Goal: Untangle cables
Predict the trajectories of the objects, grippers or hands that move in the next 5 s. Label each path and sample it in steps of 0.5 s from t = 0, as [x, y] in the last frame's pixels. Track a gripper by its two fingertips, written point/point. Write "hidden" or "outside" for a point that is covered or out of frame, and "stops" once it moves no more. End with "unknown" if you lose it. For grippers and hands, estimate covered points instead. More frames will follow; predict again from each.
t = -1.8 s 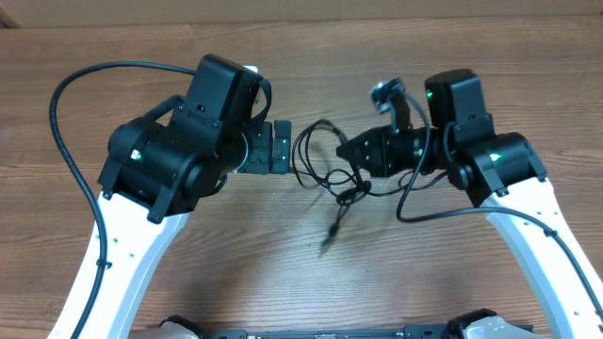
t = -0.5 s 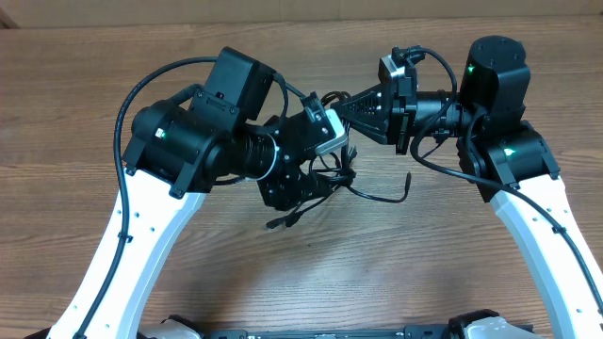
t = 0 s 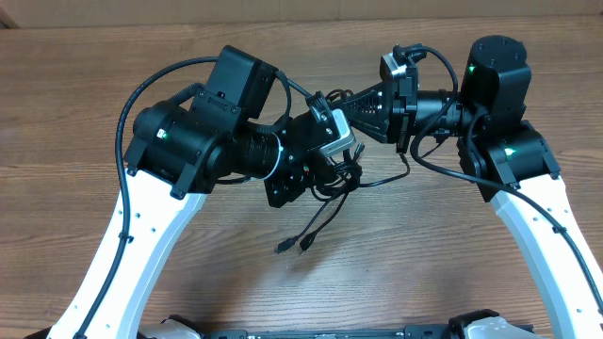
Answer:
black USB cable: [332, 179] [304, 191] [276, 177] [291, 171] [272, 153] [250, 141] [250, 132] [253, 136] [259, 146] [277, 196] [277, 198]
thin black cable with silver plug: [349, 172] [318, 181] [275, 165] [288, 165] [257, 171] [236, 176] [236, 173] [239, 181] [247, 186] [266, 196] [266, 196]
robot's left gripper: [334, 176]/[334, 176] [308, 157]/[308, 157] [270, 141]/[270, 141] [293, 140]/[293, 141] [246, 121]/[246, 121] [188, 113]/[188, 113] [202, 111]/[202, 110] [250, 125]/[250, 125] [265, 122]/[265, 122] [223, 121]/[223, 121] [235, 125]/[235, 125]
robot's right gripper: [333, 111]/[333, 111] [343, 108]/[360, 130] [340, 116]/[355, 134] [333, 119]/[345, 142] [335, 124]/[362, 148] [321, 119]/[354, 139] [269, 135]/[310, 137] [294, 127]/[340, 134] [287, 135]/[332, 142] [349, 154]/[393, 166] [360, 155]/[406, 178]

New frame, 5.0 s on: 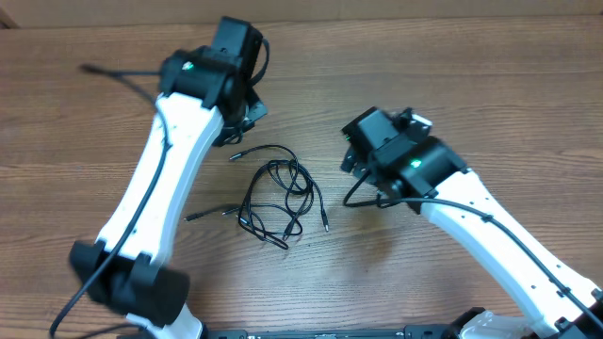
black USB cable: [277, 198] [277, 198] [277, 198] [277, 198] [277, 198] [277, 198] [286, 189] [294, 180] [302, 123] [320, 115] [349, 128]
thin black cable with silver plug: [266, 196] [266, 197] [267, 197] [268, 198] [269, 199] [269, 200] [269, 197] [269, 195] [272, 144] [290, 145] [317, 167]
robot's left gripper: [235, 125]/[235, 125] [257, 166]/[277, 163] [262, 183]/[264, 180] [260, 201]/[270, 170] [248, 178]/[276, 151] [247, 156]/[280, 176] [254, 168]/[277, 194] [272, 175]/[272, 175] [287, 103]/[287, 103] [292, 109]/[292, 109] [343, 120]/[343, 120]
robot's right gripper: [360, 155]/[406, 178] [395, 142]/[440, 172] [396, 146]/[441, 175] [397, 146]/[443, 174] [397, 147]/[444, 173] [397, 146]/[444, 172] [397, 144]/[443, 171] [397, 143]/[443, 170] [373, 157]/[423, 166] [369, 174]/[416, 171] [360, 162]/[405, 158]

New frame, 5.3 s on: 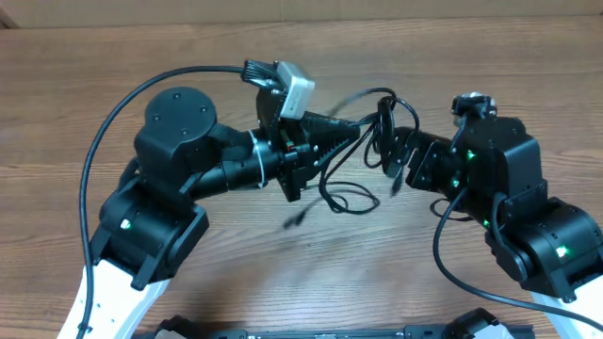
black USB cable: [375, 137] [382, 141] [347, 155] [336, 181] [330, 196] [331, 196] [333, 196] [342, 188] [353, 179] [369, 209] [398, 181]
thin black cable with silver plug: [341, 181] [356, 190] [301, 202] [304, 215] [306, 222] [307, 222] [308, 223] [313, 217] [318, 209] [343, 222] [367, 197]
robot's left gripper: [357, 130]/[358, 131] [364, 107]/[364, 108] [290, 77]/[290, 77] [276, 119]/[279, 120] [311, 145]/[323, 151] [294, 174]/[309, 180] [303, 191]/[303, 191] [324, 140]/[324, 140] [330, 149]/[330, 150] [349, 171]/[349, 173] [323, 119]/[351, 176]
robot's right gripper: [383, 134]/[431, 147] [382, 141]/[432, 152] [421, 160]/[452, 169] [434, 158]/[450, 164] [414, 149]/[463, 175] [414, 150]/[463, 176] [414, 151]/[463, 177] [393, 162]/[445, 175] [397, 184]/[451, 171] [391, 203]/[396, 198] [421, 181]/[421, 181]

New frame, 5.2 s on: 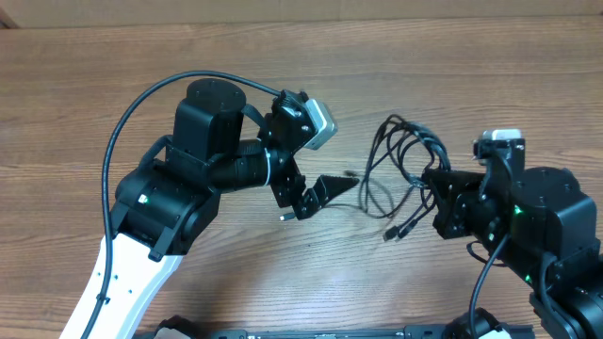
black USB cable: [407, 171] [404, 160] [395, 158] [386, 156] [382, 159] [381, 171] [381, 179] [381, 180] [381, 180] [380, 163] [380, 118]
thin black cable with silver plug: [375, 188] [387, 173] [374, 175] [360, 178] [354, 180] [355, 186] [356, 191] [357, 190] [358, 189] [351, 178] [335, 152]
robot's left gripper: [328, 126]/[356, 181] [344, 130]/[373, 170] [392, 151]/[401, 160] [384, 148]/[385, 148] [379, 151]/[379, 151] [385, 167]/[385, 167] [396, 172]/[396, 172] [399, 178]/[399, 179] [390, 170]/[390, 171] [383, 143]/[383, 143] [376, 104]/[376, 104]
robot's right gripper: [433, 173]/[433, 173] [421, 165]/[421, 165] [415, 166]/[415, 166] [393, 175]/[441, 168] [413, 162]/[455, 161] [421, 155]/[470, 158] [414, 167]/[462, 163] [410, 165]/[458, 159] [410, 165]/[457, 159] [420, 160]/[469, 164] [414, 156]/[465, 165]

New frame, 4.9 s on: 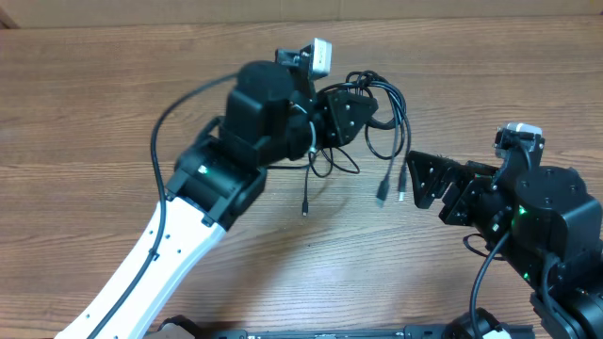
black USB cable: [377, 118] [400, 118] [410, 122] [376, 116] [359, 145] [373, 203] [375, 195] [375, 192] [374, 189] [377, 199] [380, 213]
thin black cable with silver plug: [332, 151] [354, 164] [357, 180] [327, 168] [326, 179] [351, 216] [351, 204] [354, 197] [357, 190] [359, 203] [360, 221]
robot's left gripper: [373, 103]/[373, 103] [406, 109]/[406, 109] [414, 119]/[414, 119] [352, 97]/[352, 97] [362, 136]/[362, 136] [376, 197]/[376, 197] [388, 181]/[388, 181] [381, 170]/[381, 170] [379, 159]/[379, 160] [393, 171]/[393, 171] [406, 209]/[406, 209]
robot's right gripper: [415, 157]/[465, 166] [416, 152]/[469, 165] [467, 144]/[518, 180] [487, 156]/[538, 197] [445, 151]/[502, 167] [410, 174]/[467, 160] [402, 187]/[456, 165] [418, 168]/[477, 159] [407, 178]/[464, 159] [403, 180]/[458, 158] [406, 176]/[458, 155]

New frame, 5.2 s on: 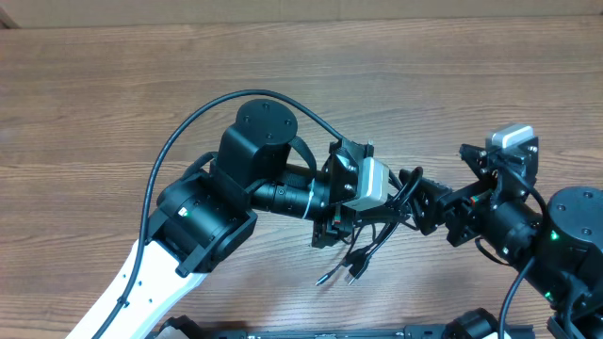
black USB cable: [382, 218] [423, 193] [397, 194] [354, 201] [310, 208] [299, 204] [297, 200] [297, 200] [296, 200] [298, 202] [316, 209]
thin black cable with silver plug: [360, 228] [402, 195] [384, 196] [350, 205] [316, 215] [304, 210] [299, 203] [298, 203] [297, 203] [326, 188] [445, 132]
robot's left gripper: [408, 216]/[408, 217] [412, 215]/[412, 215] [404, 203]/[404, 204] [332, 158]/[333, 159] [298, 129]/[310, 135] [239, 138]/[294, 148] [183, 167]/[239, 162] [156, 172]/[211, 159] stops
robot's right gripper: [407, 170]/[460, 149] [467, 146]/[536, 155] [555, 144]/outside [590, 150]/outside [532, 157]/outside [463, 168]/[530, 178] [378, 172]/[430, 159] [316, 194]/[345, 162] [326, 210]/[326, 209] [399, 153]/[399, 153] outside

